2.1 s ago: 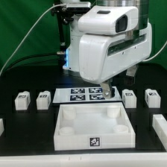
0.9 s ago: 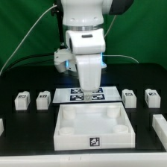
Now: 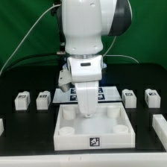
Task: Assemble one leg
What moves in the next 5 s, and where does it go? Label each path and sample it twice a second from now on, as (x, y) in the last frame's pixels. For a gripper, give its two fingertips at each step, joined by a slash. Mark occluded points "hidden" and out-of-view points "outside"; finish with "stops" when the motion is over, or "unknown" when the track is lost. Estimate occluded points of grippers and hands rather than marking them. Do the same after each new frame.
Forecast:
white square tabletop: (94, 127) (94, 127) (94, 127) (112, 132) (125, 136) stops
robot gripper: (88, 118)/(87, 103) (87, 111)/(87, 108) (87, 111)/(87, 108) (104, 116)/(104, 113) (117, 123)/(115, 116) (119, 129)/(115, 114) (119, 131)/(114, 112) (117, 126)/(113, 108) (126, 101)/(133, 88) (134, 90)/(159, 83) (138, 90)/(166, 87)

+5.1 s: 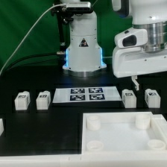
white table leg with tags: (153, 98) (153, 98) (153, 98) (153, 98) (154, 98) (156, 98) (155, 92) (151, 78) (150, 69) (152, 69) (153, 69)
robot gripper: (138, 90)/(166, 88) (139, 90)/(166, 88) (140, 92)/(166, 91) (141, 98)/(166, 97) (145, 101)/(166, 101) (149, 101)/(163, 101) (148, 95)/(163, 95) (145, 81)/(160, 79) (143, 69)/(160, 66) (144, 65)/(162, 63) (145, 64)/(163, 62)

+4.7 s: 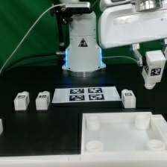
white table leg with tags: (153, 69) (154, 68) (154, 74) (155, 89) (163, 104) (160, 120) (156, 124) (155, 124) (154, 123) stops
robot gripper: (145, 65)/(163, 63) (144, 64)/(164, 62) (144, 69)/(164, 67) (144, 85)/(165, 82) (153, 99)/(166, 96) (149, 112)/(166, 109) (146, 118)/(166, 114) (143, 119)/(166, 116) (138, 121)/(166, 116) (135, 128)/(166, 123) (135, 119)/(166, 114)

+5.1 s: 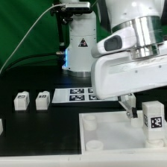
white table leg with tags: (153, 123) (153, 123) (153, 123) (153, 123) (152, 124) (154, 125) (157, 126) (157, 126) (157, 126) (158, 126) (157, 127)
robot gripper: (135, 117)/(166, 111) (138, 122)/(166, 113) (143, 124)/(165, 116) (145, 124)/(164, 120) (142, 123)/(160, 124) (141, 122)/(156, 131) (142, 118)/(160, 133) (140, 119)/(166, 126) (141, 126)/(166, 122) (147, 124)/(166, 125) (146, 122)/(160, 129)

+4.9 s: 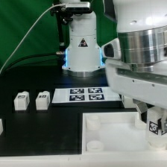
robot gripper: (146, 122)/(162, 128) (145, 120)/(158, 131) (142, 119)/(166, 129) (143, 120)/(166, 127) (144, 122)/(166, 125) (146, 121)/(163, 128) (147, 119)/(158, 132) (142, 117)/(166, 132) (135, 119)/(166, 124) (145, 120)/(166, 122) (148, 119)/(163, 124)

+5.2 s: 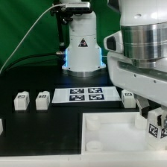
robot gripper: (147, 118)/(161, 126) (147, 117)/(157, 130) (142, 117)/(164, 130) (138, 122)/(166, 126) (141, 124)/(166, 125) (147, 122)/(163, 128) (149, 120)/(160, 132) (144, 119)/(165, 131) (143, 122)/(166, 128) (144, 126)/(166, 127) (145, 124)/(165, 128)

